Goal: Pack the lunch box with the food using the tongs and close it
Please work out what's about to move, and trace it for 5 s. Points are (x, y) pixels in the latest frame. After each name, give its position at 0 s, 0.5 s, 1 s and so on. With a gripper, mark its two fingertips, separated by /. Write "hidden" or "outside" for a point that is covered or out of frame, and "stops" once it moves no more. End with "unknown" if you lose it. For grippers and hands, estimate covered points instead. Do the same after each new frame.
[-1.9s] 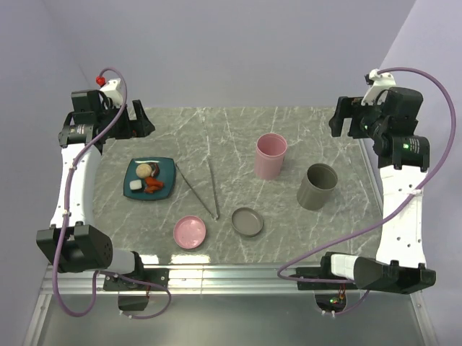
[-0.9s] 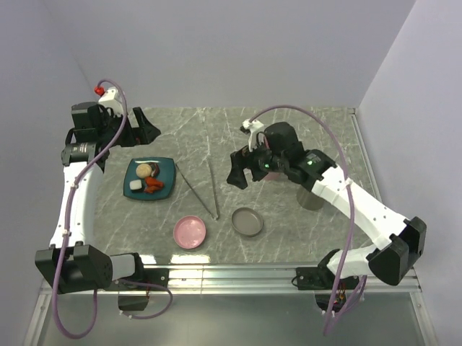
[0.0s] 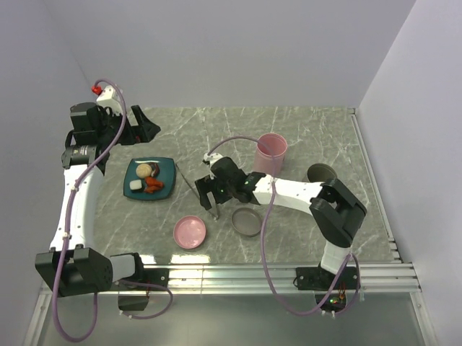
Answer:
metal tongs: (203, 190) (203, 190) (203, 190) (203, 190) (203, 190) (203, 189) (205, 187) (209, 178) (214, 175) (212, 175) (195, 156)
robot's left gripper: (137, 129)/(159, 127) (137, 129)/(159, 126) (137, 127)/(158, 125) (136, 130)/(158, 127) (135, 130)/(158, 128) (135, 132)/(158, 130) (134, 131)/(157, 129) (135, 131)/(157, 129) (133, 130)/(155, 127) (127, 133)/(147, 127) (124, 137)/(140, 130)
robot's right gripper: (202, 203)/(221, 192) (196, 202)/(215, 192) (196, 203)/(216, 193) (196, 201)/(216, 192) (195, 194)/(215, 185) (195, 193)/(214, 185) (200, 192)/(215, 184) (204, 181)/(218, 172) (210, 180)/(222, 169) (210, 185)/(220, 171) (192, 164)/(200, 152)

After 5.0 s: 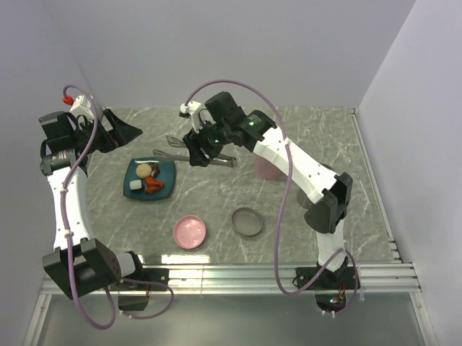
metal tongs: (194, 154) (177, 161) (169, 163) (163, 164) (160, 169) (161, 171) (164, 173) (163, 174) (161, 171) (167, 161) (198, 146)
round beige bun: (144, 170) (144, 170) (144, 170) (144, 170) (144, 170) (144, 170) (144, 170) (143, 170) (139, 168) (142, 157) (168, 140)
robot's left gripper: (124, 137)/(140, 130) (119, 138)/(132, 129) (114, 137)/(127, 127) (114, 137)/(126, 126) (115, 138)/(127, 127) (115, 138)/(127, 127) (114, 140)/(126, 129) (114, 140)/(126, 129) (114, 140)/(126, 129) (115, 139)/(126, 128) (114, 133)/(124, 123)
robot's right gripper: (191, 164)/(199, 152) (173, 170)/(180, 158) (164, 174)/(172, 164) (159, 171)/(167, 161) (156, 178)/(164, 168) (157, 180)/(165, 170) (160, 180)/(168, 170) (161, 180)/(166, 174) (158, 176)/(161, 172) (158, 168)/(160, 164) (193, 149)/(196, 145)

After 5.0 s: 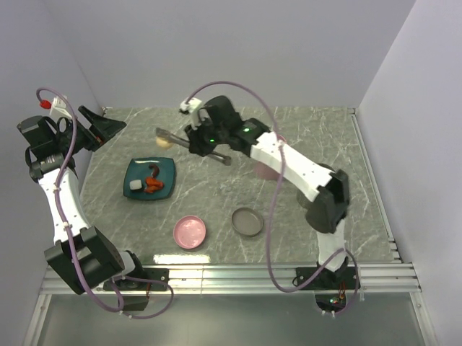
metal tongs: (193, 146) (259, 139) (292, 146) (295, 148) (291, 147) (235, 148) (185, 168) (164, 178) (162, 180) stops
round beige bun: (164, 141) (228, 127) (267, 133) (271, 137) hidden hidden hidden hidden hidden hidden hidden
robot's left gripper: (114, 133)/(124, 123) (113, 137)/(125, 128) (114, 137)/(127, 127) (113, 136)/(126, 126) (112, 134)/(125, 125) (114, 136)/(127, 127) (117, 141)/(129, 132) stops
robot's right gripper: (189, 150)/(193, 146) (254, 141)/(258, 138) (289, 148)/(293, 146) (289, 150)/(294, 147) (285, 152)/(294, 147) (230, 155)/(235, 145) (179, 176)/(181, 166) (161, 187)/(163, 175) (161, 189)/(164, 174) stops

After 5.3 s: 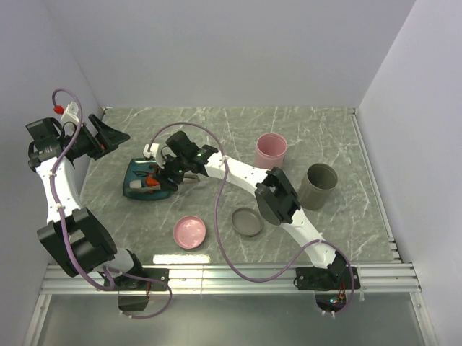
metal tongs: (162, 182) (161, 183) (161, 184) (162, 183) (162, 182) (160, 176) (184, 150) (243, 136) (288, 144) (299, 149) (296, 147)
white and black sushi piece: (136, 186) (136, 186) (136, 186) (136, 186) (135, 183) (131, 177) (152, 147) (210, 128) (260, 136) (271, 146) (269, 151)
robot's left gripper: (117, 146)/(128, 136) (117, 146)/(129, 136) (117, 146)/(128, 136) (117, 146)/(128, 136) (116, 146)/(128, 136) (117, 146)/(127, 136) (108, 141)/(122, 131) (103, 160)/(123, 153) (109, 164)/(131, 158) (107, 167)/(130, 162) (105, 172)/(128, 168)
robot's right gripper: (162, 190)/(166, 176) (161, 190)/(163, 176) (160, 192)/(162, 179) (162, 190)/(164, 180) (161, 189)/(163, 181) (156, 183)/(158, 175) (180, 149)/(184, 141) (232, 140)/(237, 133) (292, 147)/(298, 140) (293, 155)/(301, 148) (293, 154)/(302, 146)

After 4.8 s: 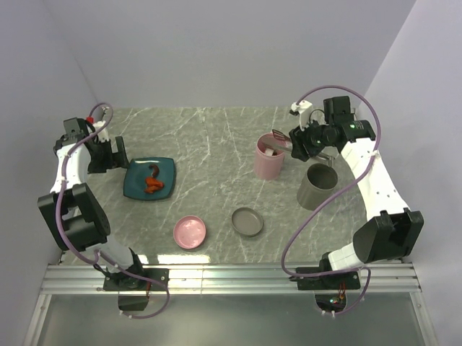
metal tongs: (298, 149) (292, 142) (268, 150) (260, 153) (253, 157) (238, 163) (212, 166) (203, 174) (203, 181) (202, 179) (199, 179)
curved dark red sausage: (154, 171) (154, 171) (154, 171) (161, 171) (167, 171) (185, 171) stops
square teal plate: (149, 178) (149, 178) (149, 178) (156, 178) (163, 179) (182, 179) stops
orange chicken wing: (154, 185) (154, 185) (154, 185) (161, 185) (168, 185) (188, 185) stops
robot's left gripper: (106, 171)/(130, 166) (99, 172)/(116, 171) (106, 178)/(116, 178) (117, 175)/(126, 175) (126, 177)/(134, 178) (148, 176)/(157, 178) (131, 141)/(150, 140) (128, 140)/(149, 138) (130, 145)/(151, 143) stops
robot's right gripper: (293, 155)/(301, 147) (286, 148)/(295, 139) (264, 157)/(271, 147) (254, 163)/(261, 152) (252, 164)/(257, 155) (233, 169)/(237, 163) (204, 166)/(210, 161) (201, 177)/(208, 173) (201, 184)/(209, 180) (199, 183)/(207, 179) (195, 185)/(206, 180)

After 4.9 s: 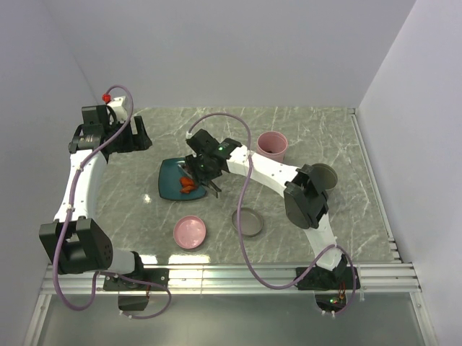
metal tongs: (199, 179) (199, 178) (201, 178) (200, 176) (202, 179) (201, 176) (208, 168) (219, 158) (284, 152) (333, 170) (353, 188)
curved dark red sausage: (188, 171) (188, 171) (188, 171) (188, 171) (188, 171) (181, 168) (181, 158) (184, 146) (247, 134) (299, 150) (321, 170)
robot's right gripper: (196, 184)/(207, 179) (197, 184)/(208, 179) (200, 181)/(208, 177) (196, 179)/(205, 175) (199, 184)/(207, 180) (198, 178)/(203, 175) (197, 173)/(201, 171) (216, 159)/(219, 156) (281, 155)/(285, 152) (330, 172)/(335, 170) (349, 192)/(354, 190)

